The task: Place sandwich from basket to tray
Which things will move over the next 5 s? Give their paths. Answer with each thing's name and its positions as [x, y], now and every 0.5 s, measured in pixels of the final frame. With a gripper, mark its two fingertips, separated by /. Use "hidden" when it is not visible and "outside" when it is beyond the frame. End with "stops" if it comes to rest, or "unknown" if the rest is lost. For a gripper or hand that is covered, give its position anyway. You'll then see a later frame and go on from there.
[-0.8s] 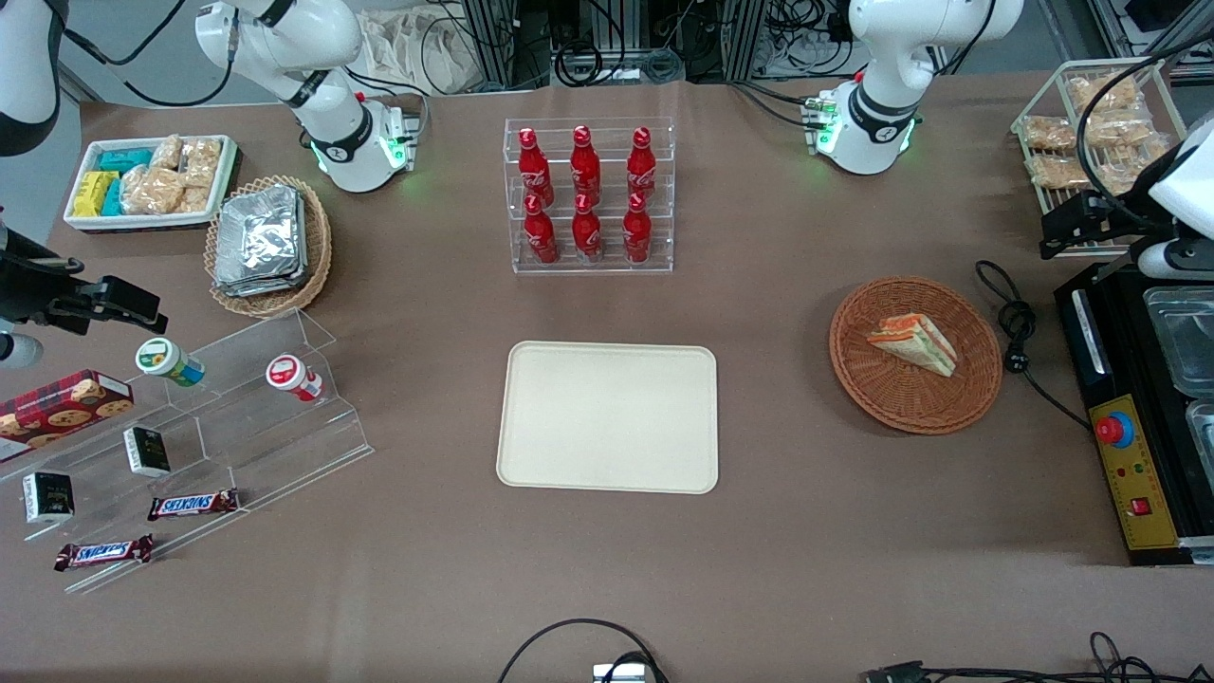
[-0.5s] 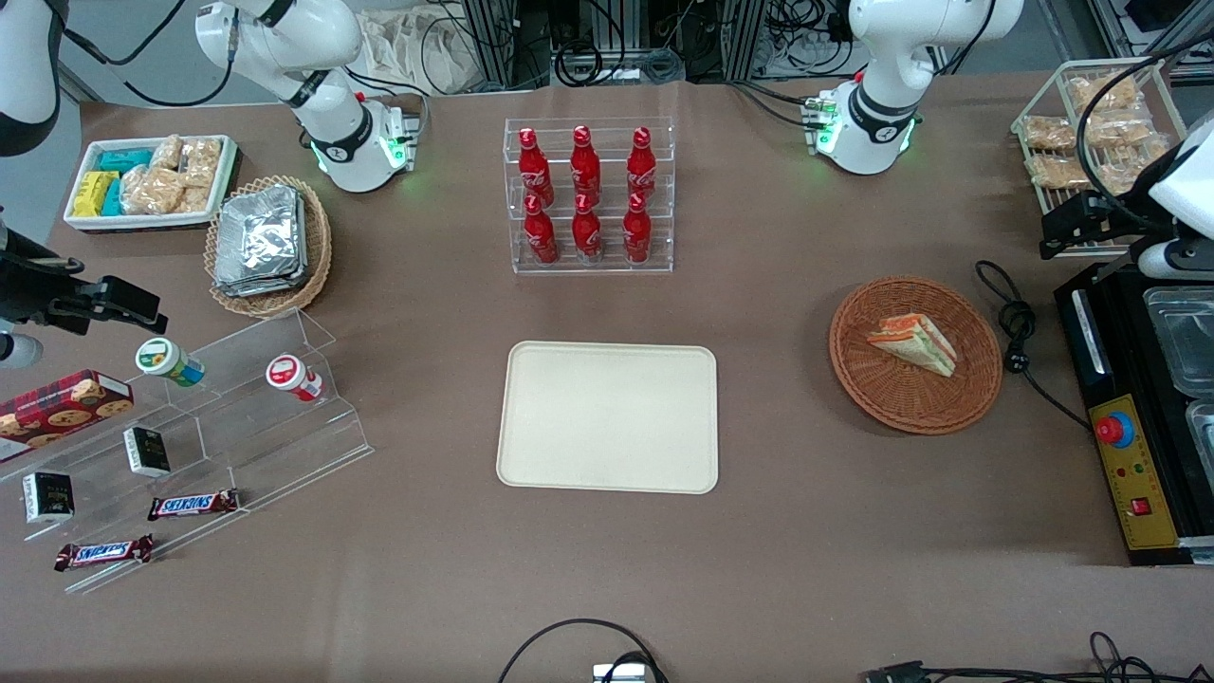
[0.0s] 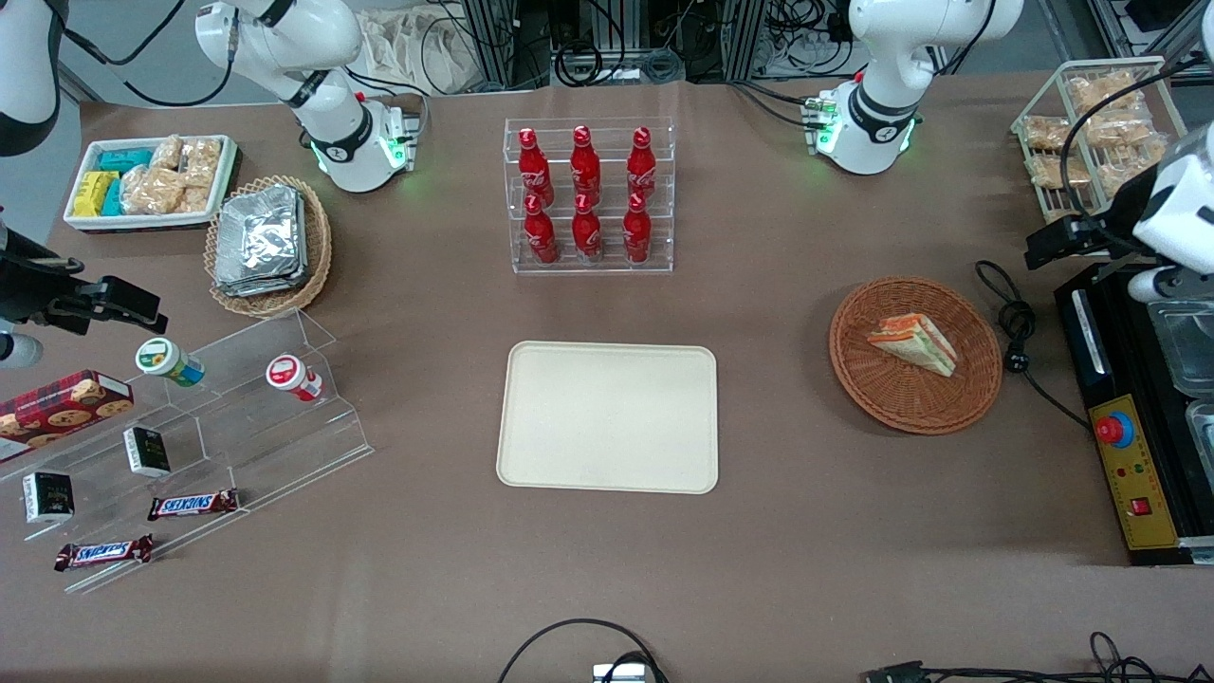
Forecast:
wrapped triangular sandwich: [914, 341] [914, 341] [914, 341] [914, 341] [914, 341] [914, 341] [914, 340] [915, 338] [918, 339] [867, 364] [808, 389]
gripper: [1032, 262]/[1108, 251] [985, 292]/[1039, 263] [961, 309]/[999, 271] [941, 326]/[969, 286] [927, 339]/[950, 300] [919, 350]/[938, 310] [907, 352]/[926, 314] [911, 345]/[919, 328] [918, 335]/[928, 327] [870, 346]/[882, 343] [797, 361]/[810, 360]

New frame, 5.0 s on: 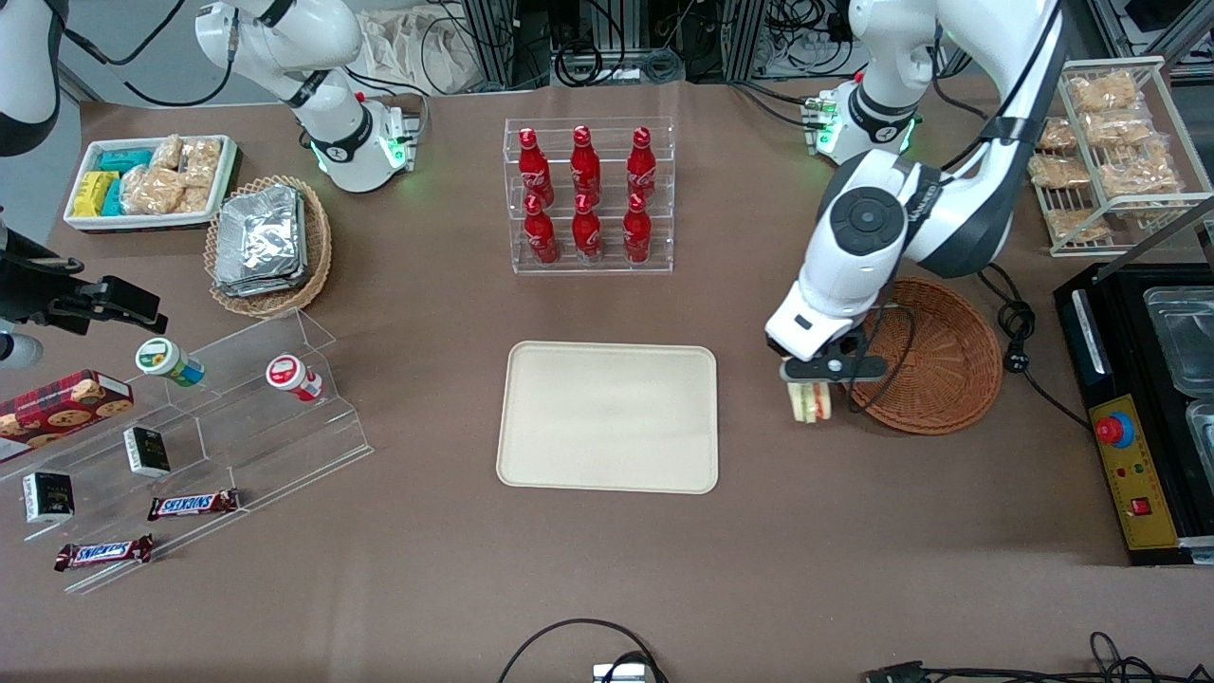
wrapped triangular sandwich: [808, 389] [751, 394] [709, 406] [685, 413] stops
gripper: [797, 361]/[810, 360] [743, 363]/[756, 364] [703, 381]/[715, 382] [681, 397]/[693, 398] [680, 402]/[690, 403] [658, 401]/[692, 404] [664, 422]/[718, 422] [720, 420]/[782, 411] [831, 423]/[897, 402] [858, 418]/[924, 395] [933, 394]/[1005, 375]

